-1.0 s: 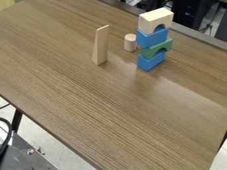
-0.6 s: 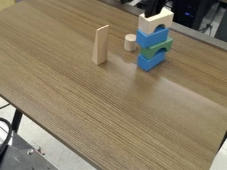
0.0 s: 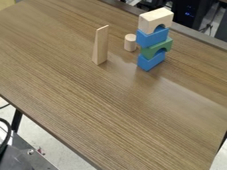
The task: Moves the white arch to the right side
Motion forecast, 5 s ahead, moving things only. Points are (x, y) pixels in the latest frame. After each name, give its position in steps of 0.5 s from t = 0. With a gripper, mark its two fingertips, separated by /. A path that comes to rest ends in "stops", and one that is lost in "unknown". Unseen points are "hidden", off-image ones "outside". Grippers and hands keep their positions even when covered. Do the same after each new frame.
white wooden arch block: (156, 21) (156, 21) (156, 21) (156, 21) (156, 21) (154, 18) (153, 8) (153, 7) (160, 43) (162, 65) (160, 81)
black robot gripper: outside outside (129, 3)/(151, 16) (135, 9)/(155, 22) (140, 9)/(160, 22) (142, 13)/(156, 22) (142, 4)/(155, 11) (142, 6)/(155, 10) (146, 38)/(162, 49) (150, 61)/(166, 72) (148, 78)/(166, 87)

